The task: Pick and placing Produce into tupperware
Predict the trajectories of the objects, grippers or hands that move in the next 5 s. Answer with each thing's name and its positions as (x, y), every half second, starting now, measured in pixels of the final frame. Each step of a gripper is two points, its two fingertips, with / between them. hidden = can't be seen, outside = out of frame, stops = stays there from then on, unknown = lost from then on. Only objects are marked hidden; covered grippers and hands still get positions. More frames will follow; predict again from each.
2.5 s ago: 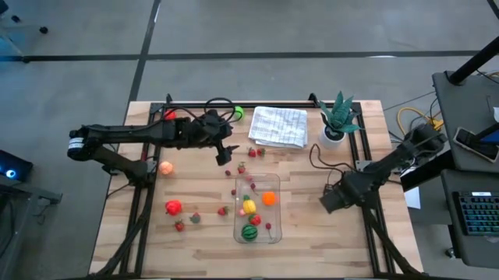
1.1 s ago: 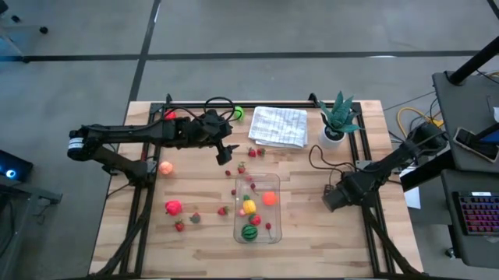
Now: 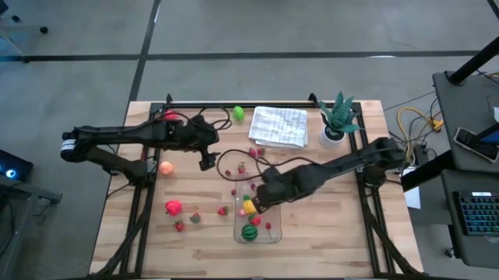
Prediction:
green lime: (238, 114) (238, 114) (238, 114) (238, 114) (238, 114) (238, 114) (238, 114) (240, 115) (244, 125) (249, 167) (249, 186)
robot's left gripper: (215, 135)/(220, 151) (198, 144)/(205, 158) (210, 124)/(220, 135) (229, 114)/(229, 129) (225, 105)/(236, 112) (230, 107)/(243, 110) (230, 113)/(243, 115) (232, 111)/(241, 113) (238, 117)/(246, 122) (248, 162)/(248, 173) (246, 184)/(252, 196)
robot's right gripper: (264, 198)/(271, 194) (255, 193)/(268, 186) (272, 170)/(289, 165) (280, 170)/(297, 166) (282, 169)/(298, 166) (289, 155)/(305, 153) (294, 154)/(310, 152) (294, 154)/(310, 152) (295, 153)/(311, 150) (296, 153)/(312, 151) (299, 174)/(314, 168)

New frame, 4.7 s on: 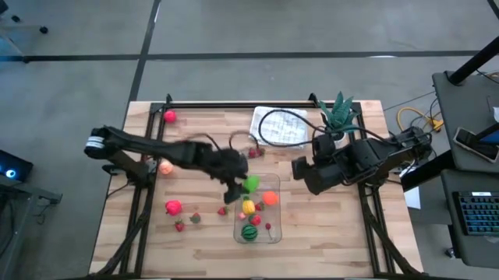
green lime: (250, 184) (248, 187) (253, 189) (255, 192) stops
robot's left gripper: (248, 177)/(249, 189) (249, 182)/(255, 196) (243, 143)/(244, 162) (247, 137)/(247, 152) (252, 140)/(251, 153) (253, 146)/(252, 158) (254, 146)/(253, 157) (253, 150)/(253, 157) (253, 151)/(253, 156) (257, 157)/(257, 163) (256, 193)/(256, 201)
robot's right gripper: (297, 162)/(313, 158) (302, 182)/(317, 175) (302, 185)/(317, 178) (300, 179)/(316, 174) (300, 175)/(315, 173) (300, 173)/(315, 171) (299, 172)/(315, 170) (299, 172)/(315, 170) (299, 173)/(315, 171) (299, 175)/(315, 170) (297, 185)/(311, 178)

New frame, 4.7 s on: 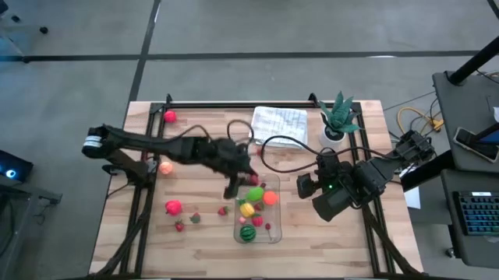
red strawberry: (253, 180) hidden (267, 218) stops
robot's left gripper: (257, 175)/(256, 182) (256, 196)/(257, 206) (245, 188)/(248, 200) (221, 171)/(225, 183) (206, 167)/(211, 178) (200, 155)/(205, 167) stops
robot's right gripper: (299, 176)/(315, 171) (294, 193)/(307, 185) (285, 204)/(299, 197) (274, 177)/(289, 173) (259, 160)/(273, 156) (254, 159)/(267, 155) (256, 155)/(269, 151) (257, 151)/(268, 148) (258, 151)/(267, 149) (260, 151)/(266, 150) (255, 146)/(259, 146)

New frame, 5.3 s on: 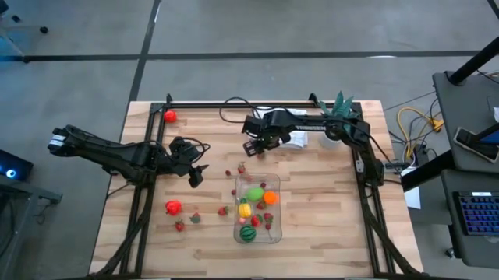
red strawberry: (260, 156) hidden hidden hidden hidden hidden (255, 210) stops
robot's left gripper: (202, 153)/(208, 164) (202, 153)/(208, 164) (202, 153)/(208, 164) (202, 153)/(208, 164) (202, 153)/(208, 164) (202, 153)/(208, 164) (202, 156)/(208, 167) (187, 135)/(194, 145) (171, 114)/(179, 122) (170, 115)/(178, 122) (170, 111)/(179, 118)
robot's right gripper: (261, 151)/(267, 149) (256, 157)/(267, 150) (258, 156)/(266, 151) (260, 157)/(266, 153) (259, 157)/(264, 154) (251, 171)/(257, 167) (249, 203)/(259, 194) (255, 169)/(269, 161) (259, 166)/(272, 157) (265, 166)/(278, 155) (266, 160)/(279, 150)

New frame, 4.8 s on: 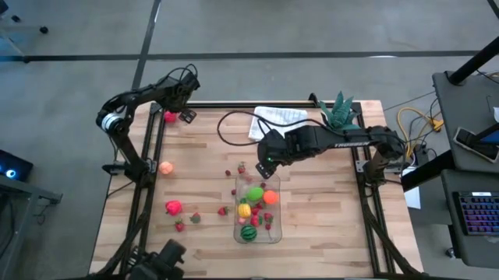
red tomato: (169, 116) (169, 116) (170, 115) (171, 114) (179, 119) (205, 143) (230, 166) (245, 182) (245, 187) (245, 191) (245, 192)
robot's left gripper: (170, 109)/(179, 116) (167, 110)/(175, 117) (166, 111)/(175, 118) (167, 110)/(175, 117) (172, 111)/(181, 117) (201, 121)/(208, 126) (235, 151)/(238, 160) (246, 184)/(248, 195) (248, 178)/(249, 189) (245, 175)/(249, 190) (227, 181)/(225, 195)
robot's right gripper: (266, 163)/(279, 153) (266, 159)/(279, 149) (267, 157)/(279, 146) (267, 156)/(279, 145) (268, 154)/(280, 143) (277, 146)/(289, 135) (284, 138)/(297, 129) (286, 143)/(301, 135) (291, 145)/(306, 136) stops

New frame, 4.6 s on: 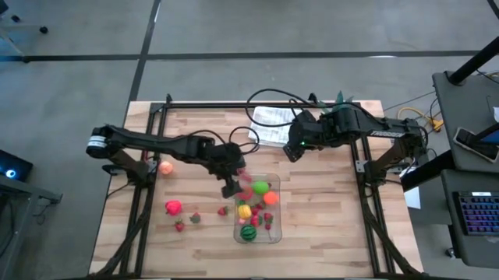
red strawberry: (241, 168) (241, 168) (241, 168) (241, 168) (242, 169) (261, 162) (274, 156) hidden hidden hidden hidden
robot's left gripper: (239, 175)/(243, 190) (230, 182)/(229, 195) (232, 156)/(233, 165) (239, 156)/(237, 164) (243, 161)/(241, 168) (243, 164)/(240, 171) (236, 154)/(236, 161) (218, 153)/(220, 160) (211, 157)/(213, 164) stops
robot's right gripper: (291, 145)/(305, 134) (293, 145)/(307, 134) (295, 145)/(309, 134) (295, 145)/(309, 134) (297, 145)/(311, 134) (296, 145)/(311, 134) (296, 154)/(311, 147) (273, 157)/(286, 151) (268, 164)/(279, 156) (265, 160)/(275, 153) (266, 160)/(274, 154)

